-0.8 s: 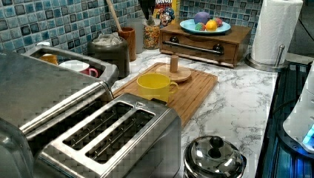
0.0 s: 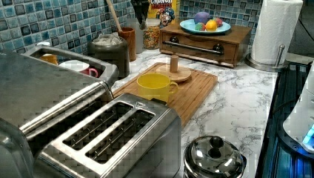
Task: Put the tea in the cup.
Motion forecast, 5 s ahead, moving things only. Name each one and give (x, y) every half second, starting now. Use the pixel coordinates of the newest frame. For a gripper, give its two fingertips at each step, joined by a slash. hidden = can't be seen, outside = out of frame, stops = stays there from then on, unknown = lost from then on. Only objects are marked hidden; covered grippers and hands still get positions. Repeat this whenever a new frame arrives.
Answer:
small dark tea bag: (143, 26) (151, 47) (161, 68) (156, 81) hidden hidden hidden hidden hidden hidden hidden
black robot gripper: (141, 26)/(145, 23) (149, 47)/(153, 44) (159, 68)/(163, 65) (151, 71)/(160, 66) (142, 64)/(161, 57) (138, 61)/(162, 53) stops

